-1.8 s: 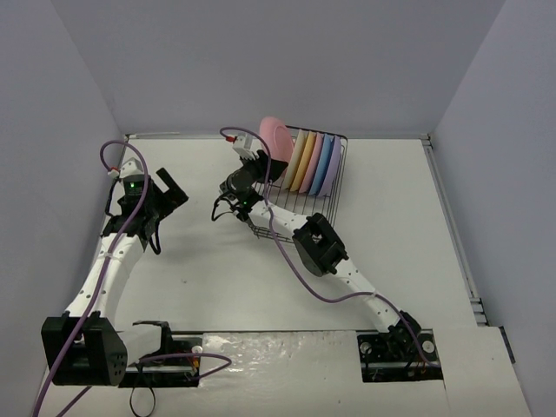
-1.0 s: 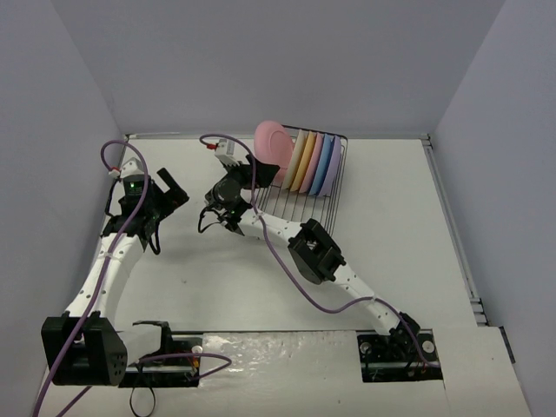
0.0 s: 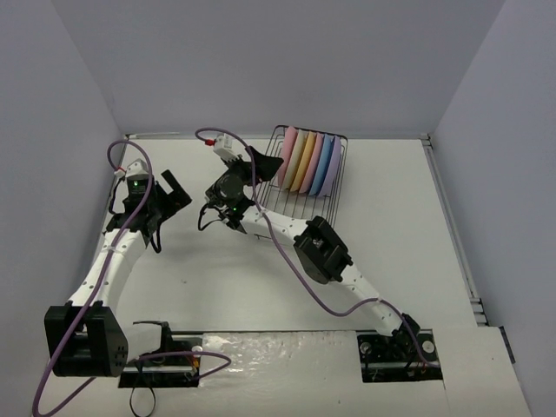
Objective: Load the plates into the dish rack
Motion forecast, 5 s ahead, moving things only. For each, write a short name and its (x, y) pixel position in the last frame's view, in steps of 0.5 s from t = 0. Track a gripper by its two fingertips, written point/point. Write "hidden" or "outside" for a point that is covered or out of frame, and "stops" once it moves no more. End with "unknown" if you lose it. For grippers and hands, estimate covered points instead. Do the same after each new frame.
robot's right gripper: (264, 162)/(282, 158) (288, 141)/(306, 135) (268, 109)/(296, 88) (274, 134)/(304, 130) (270, 139)/(292, 139) (273, 145)/(290, 145) (284, 147)/(291, 147) (288, 138)/(293, 138) (275, 127)/(276, 127) (265, 130)/(279, 129) (287, 135)/(311, 137)

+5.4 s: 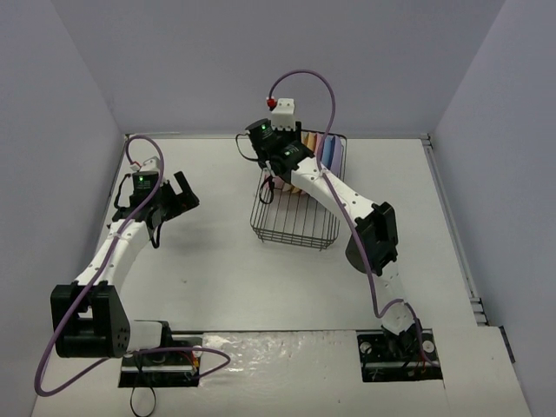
pink plate: (281, 160) (281, 155) (278, 153) (276, 152) (280, 145) (278, 150) (276, 152) (279, 147) (281, 146) (281, 150) (283, 157)
robot's right gripper: (288, 144)/(298, 145) (294, 148)/(296, 148) (281, 139)/(282, 139) (281, 138)/(282, 137) (283, 128)/(284, 127) (272, 135)/(273, 134) (271, 133)/(271, 132) (277, 125)/(277, 124) (275, 125)/(276, 124) (274, 131)/(274, 130) (279, 144)/(280, 141)

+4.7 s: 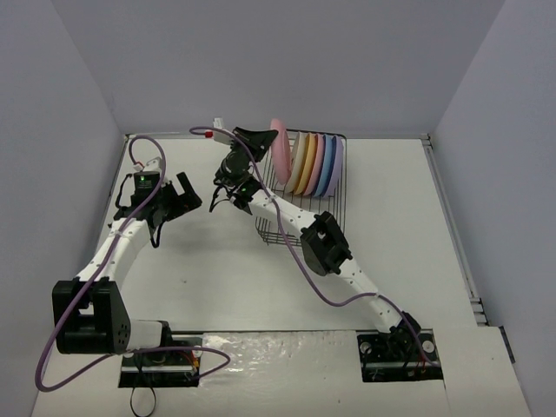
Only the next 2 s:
pink plate: (281, 151) (284, 161) stops
robot's left gripper: (174, 212)/(200, 200) (174, 212)/(200, 200) (173, 210)/(200, 199) (166, 198)/(195, 190) (161, 211)/(191, 202)
robot's right gripper: (275, 132)/(275, 131) (277, 148)/(284, 139) (282, 131)/(302, 119) (366, 167)/(402, 176) (380, 204)/(411, 222)

